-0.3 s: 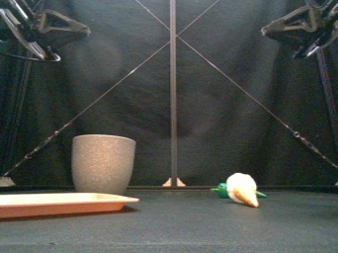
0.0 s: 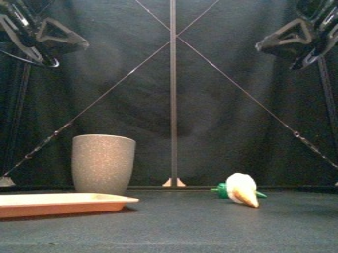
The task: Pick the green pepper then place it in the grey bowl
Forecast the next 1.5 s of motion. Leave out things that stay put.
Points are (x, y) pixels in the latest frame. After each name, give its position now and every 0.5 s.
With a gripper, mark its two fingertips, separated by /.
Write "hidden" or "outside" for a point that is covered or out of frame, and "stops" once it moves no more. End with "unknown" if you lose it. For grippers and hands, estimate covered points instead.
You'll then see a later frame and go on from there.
left gripper: (88, 43)/(86, 48) (86, 66)/(83, 69) (87, 68)/(84, 71) (87, 70)/(84, 72)
right gripper: (256, 46)/(259, 50) (238, 101)/(237, 108) (236, 138)/(236, 142) (234, 175)/(236, 175)

